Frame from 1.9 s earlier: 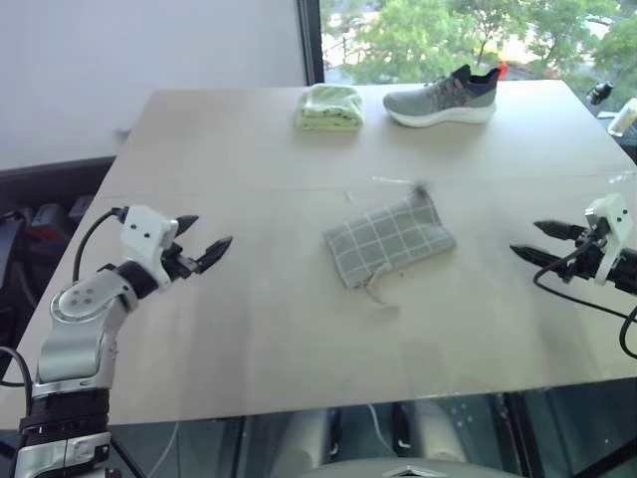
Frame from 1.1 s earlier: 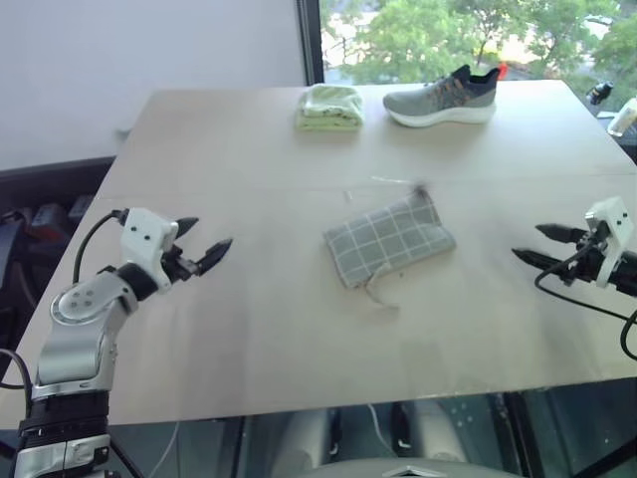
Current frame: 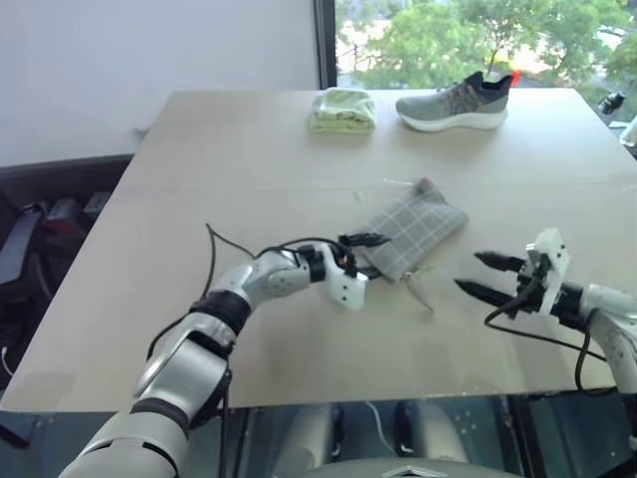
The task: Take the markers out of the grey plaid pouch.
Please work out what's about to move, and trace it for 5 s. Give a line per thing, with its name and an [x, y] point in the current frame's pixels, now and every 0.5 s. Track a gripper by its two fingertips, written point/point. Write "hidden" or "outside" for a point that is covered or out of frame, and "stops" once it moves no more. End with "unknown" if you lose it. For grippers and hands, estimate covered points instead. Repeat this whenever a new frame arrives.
grey plaid pouch: [410, 230] [409, 222] [414, 223] [417, 221] [414, 215] [406, 214] [411, 224] [410, 225] [409, 227] [410, 225] [434, 216]
left gripper: [391, 239]/[386, 271] [392, 243]/[389, 249] [397, 242]/[393, 249] [399, 241]/[396, 248] [386, 229]/[385, 236] [378, 229]/[377, 236] [381, 239]/[380, 246] stops
right gripper: [474, 254]/[454, 280] [443, 270]/[423, 287] [418, 261]/[401, 268] [436, 243]/[432, 247] [500, 209]/[494, 212] [490, 222]/[478, 224] [454, 245]/[429, 252] [454, 240]/[435, 246] [454, 234]/[441, 239] [456, 224]/[449, 228] [482, 202]/[476, 206]

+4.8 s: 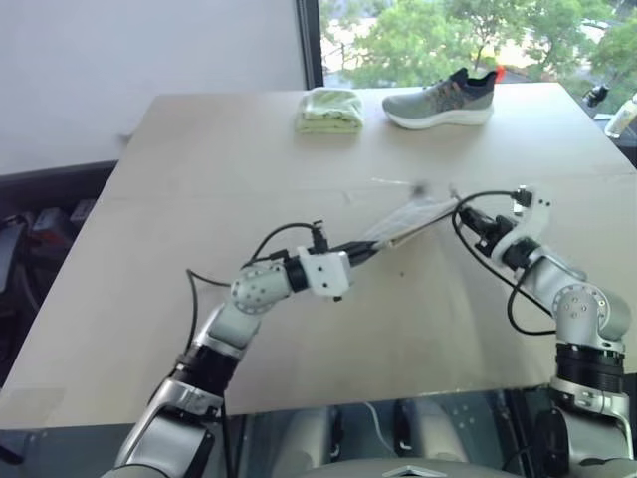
grey plaid pouch: [414, 219] [464, 211] [495, 203] [460, 203] [441, 232] [442, 241] [444, 250] [444, 255] [447, 257] [449, 257] [440, 248]
left gripper: [380, 241]/[379, 248] [377, 244]/[376, 249] [374, 244]/[376, 251] [365, 218]/[373, 240] [349, 183]/[362, 212] [365, 206]/[374, 237] [382, 228]/[385, 263] [394, 247]/[394, 271] [399, 253]/[398, 260] [401, 250]/[400, 257] [407, 255]/[405, 262]
right gripper: [463, 205]/[458, 209] [510, 196]/[504, 200] [532, 192]/[526, 196] [470, 208]/[465, 212] [445, 246]/[439, 250] [461, 254]/[453, 260] [478, 263]/[468, 270] [487, 267]/[476, 275] [488, 271]/[474, 280] [478, 272]/[468, 283] [461, 258]/[452, 268]

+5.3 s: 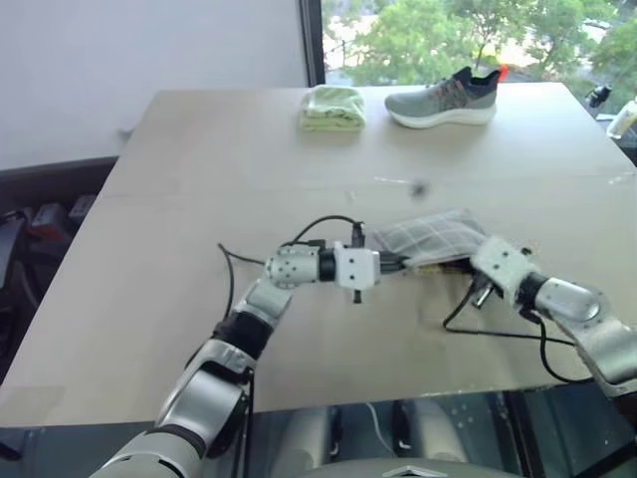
grey plaid pouch: [435, 242] [433, 242] [430, 241] [430, 239] [424, 239] [422, 237] [430, 240] [431, 242] [432, 241] [436, 238] [440, 236]
black marker with red ends: hidden hidden hidden hidden hidden [428, 234] hidden hidden hidden hidden [449, 254]
left gripper: [410, 258]/[408, 265] [411, 257]/[409, 265] [412, 256]/[410, 265] [409, 256]/[407, 264] [396, 249]/[394, 258] [389, 243]/[389, 252] [395, 243]/[398, 251] [395, 247]/[400, 255] [392, 245]/[396, 252] [389, 239]/[392, 245] [384, 238]/[388, 242]
right gripper: [450, 249]/[442, 259] [440, 244]/[434, 257] [429, 240]/[427, 256] [425, 234]/[422, 255] [427, 247]/[417, 258] [440, 251]/[433, 257] [428, 236]/[416, 246] [423, 237]/[418, 250] [425, 243]/[422, 255] [434, 252]/[431, 266] [446, 248]/[444, 262]

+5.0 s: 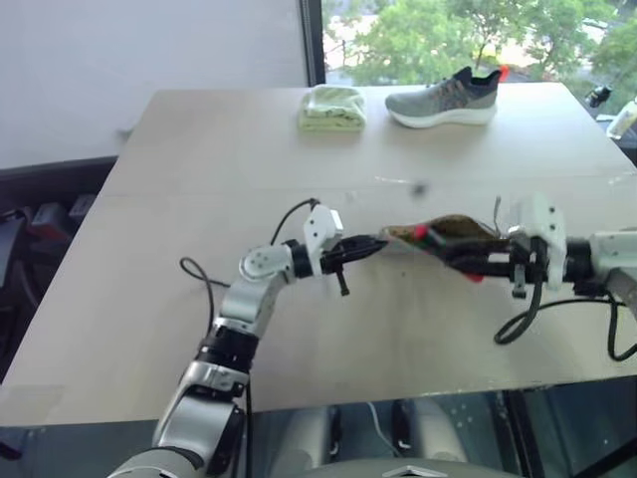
grey plaid pouch: [440, 236] [436, 239] [433, 243] [430, 245] [431, 244] [427, 244] [430, 246] [441, 254] [445, 255] [441, 217] [407, 222]
black marker with red ends: [449, 254] hidden hidden hidden hidden hidden [550, 257] stops
green highlighter: [444, 242] [439, 244] [433, 245] [429, 246] [429, 249] [431, 257] [433, 257] [441, 263] [448, 266] [441, 234] [487, 212]
left gripper: [384, 238]/[388, 242] [381, 241]/[385, 245] [378, 244]/[382, 249] [377, 246]/[382, 251] [385, 248]/[390, 254] [396, 259]/[401, 266] [397, 258]/[402, 265] [395, 260]/[400, 267] [396, 259]/[401, 264] [390, 256]/[394, 262] [357, 246]/[362, 251]
right gripper: [446, 248]/[444, 262] [447, 241]/[444, 253] [447, 235]/[445, 244] [444, 237]/[441, 247] [428, 238]/[423, 253] [426, 245]/[421, 263] [429, 247]/[424, 264] [438, 253]/[431, 271] [445, 253]/[441, 274] [438, 214]/[424, 240] [487, 194]/[469, 209]

